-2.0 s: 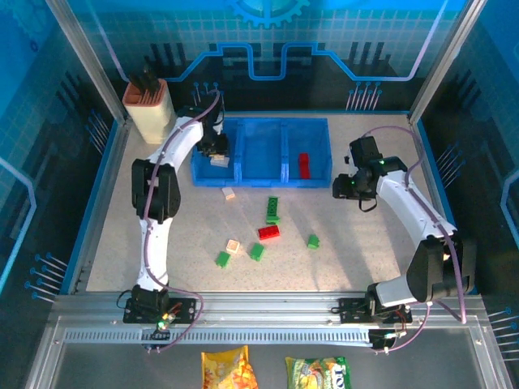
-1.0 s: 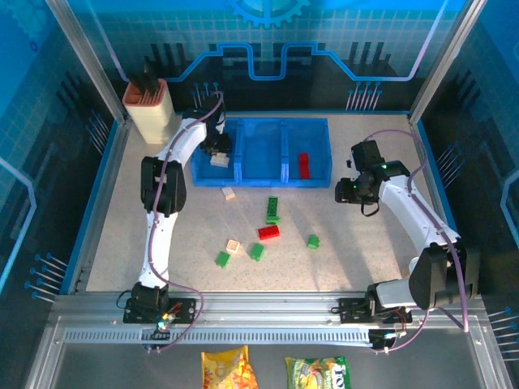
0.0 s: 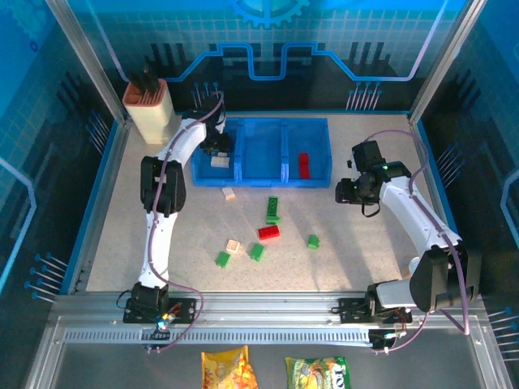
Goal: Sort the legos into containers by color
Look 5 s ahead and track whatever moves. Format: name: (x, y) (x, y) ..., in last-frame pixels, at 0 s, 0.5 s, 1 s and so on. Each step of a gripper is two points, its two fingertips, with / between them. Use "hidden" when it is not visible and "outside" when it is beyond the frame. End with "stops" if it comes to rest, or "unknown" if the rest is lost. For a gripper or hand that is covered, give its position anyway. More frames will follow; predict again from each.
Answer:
robot's left gripper: (216, 151)/(227, 151) (211, 156)/(223, 156) (206, 172)/(218, 171) (199, 193)/(212, 191) (196, 196)/(209, 195) (195, 199)/(208, 199) stops
robot's right gripper: (341, 197)/(356, 198) (340, 197)/(355, 198) (334, 199)/(348, 200) (320, 205)/(334, 205) (311, 214)/(326, 214) (309, 228)/(323, 228) (303, 238)/(320, 240) (306, 241)/(321, 244) stops

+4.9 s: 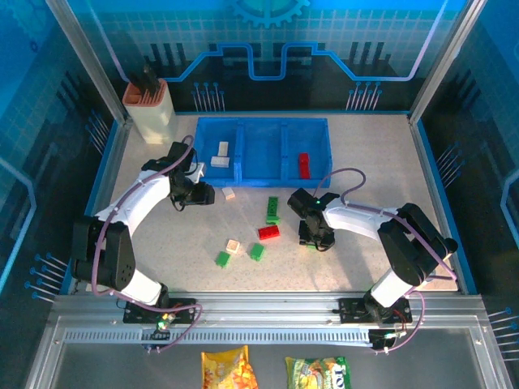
small green lego brick: (312, 242) (311, 239) (307, 223) (300, 199) (283, 178) (263, 171) stops
robot's left gripper: (198, 201)/(211, 201) (198, 201)/(211, 201) (198, 201)/(211, 201) (198, 202)/(210, 202) (196, 201)/(209, 201) (196, 200)/(208, 200) (196, 200)/(208, 199) (196, 200)/(209, 200) (199, 202)/(211, 202) (202, 203)/(214, 203) (209, 201)/(223, 200)
robot's right gripper: (308, 242)/(319, 244) (307, 240)/(318, 242) (301, 226)/(312, 226) (297, 201)/(307, 202) (277, 182)/(287, 182) (258, 173)/(268, 173) (253, 174)/(262, 174) (258, 173)/(268, 173) (256, 170)/(268, 171) (254, 158)/(268, 159) (259, 158)/(274, 158)

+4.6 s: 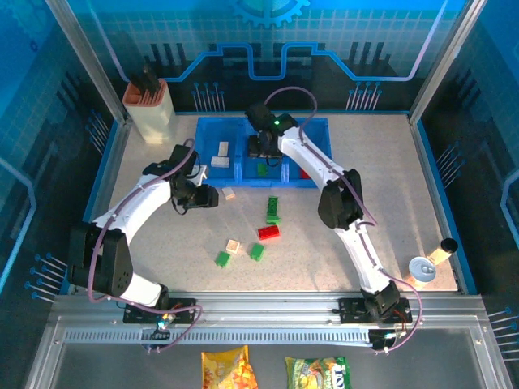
robot's left gripper: (202, 204)/(215, 204) (210, 202)/(225, 201) (221, 199)/(236, 198) (215, 203)/(233, 200) (218, 203)/(236, 199) (219, 200)/(235, 197) (221, 197)/(234, 194) (220, 197)/(231, 195) (220, 204)/(232, 202) (217, 205)/(232, 205) (213, 198)/(228, 198)
robot's right gripper: (253, 155)/(267, 155) (261, 160)/(276, 160) (280, 176)/(295, 177) (287, 180)/(302, 181) (288, 182)/(303, 183) (289, 184)/(303, 184) (288, 184)/(303, 185) (289, 188)/(303, 189) (292, 190)/(306, 191) stops

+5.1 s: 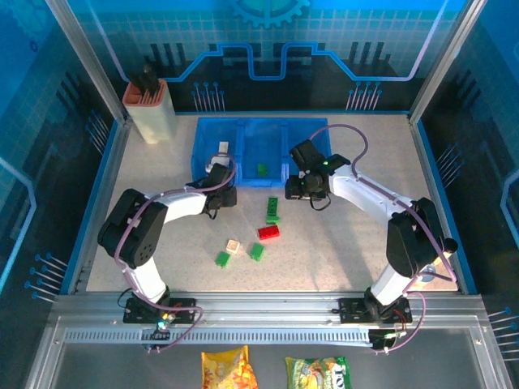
robot's left gripper: (215, 196)/(230, 195) (218, 194)/(231, 194) (219, 194)/(228, 194) (217, 197)/(225, 196) (212, 197)/(220, 197) (207, 173)/(215, 172) (209, 155)/(216, 154) (208, 143)/(215, 143) stops
robot's right gripper: (291, 194)/(305, 195) (292, 195)/(306, 195) (291, 193)/(305, 194) (289, 193)/(304, 194) (287, 194)/(301, 194) (289, 195)/(304, 195) (292, 195)/(307, 195) (298, 194)/(313, 195) (300, 195)/(315, 195) (301, 194)/(316, 195) (296, 198)/(311, 197)

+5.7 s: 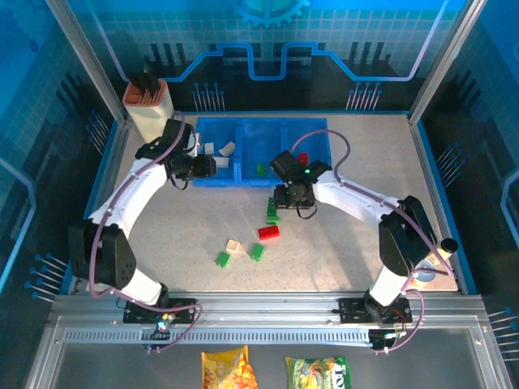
long green lego brick: (272, 207) (272, 207) (272, 207) (272, 207) (271, 206) (268, 205) hidden hidden hidden (254, 166) (251, 169)
robot's left gripper: (199, 172)/(212, 170) (192, 185)/(206, 184) (191, 190)/(205, 190) (191, 189)/(205, 188) (191, 189)/(205, 188) (191, 189)/(205, 188) (187, 187)/(202, 186) stops
robot's right gripper: (281, 203)/(296, 203) (268, 203)/(283, 204) (265, 207)/(280, 208) (266, 210)/(278, 211) (267, 210)/(276, 211) (264, 208)/(273, 208) (256, 192)/(265, 192) (254, 180)/(262, 180) (249, 171)/(257, 171) stops

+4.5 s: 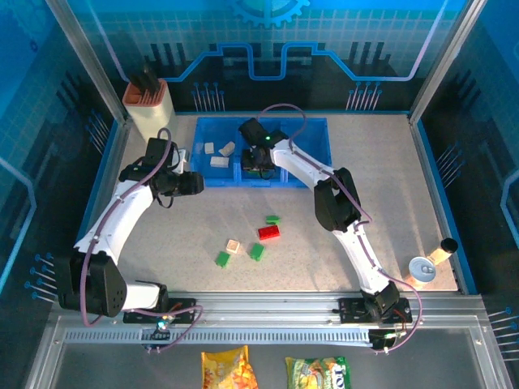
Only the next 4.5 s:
robot's right gripper: (247, 168)/(257, 168) (248, 169)/(259, 170) (253, 180)/(266, 178) (265, 209)/(282, 208) (262, 217)/(281, 216) (265, 222)/(280, 222) (267, 222)/(279, 222) (264, 219)/(276, 218) (250, 189)/(262, 189) (255, 178)/(266, 178)

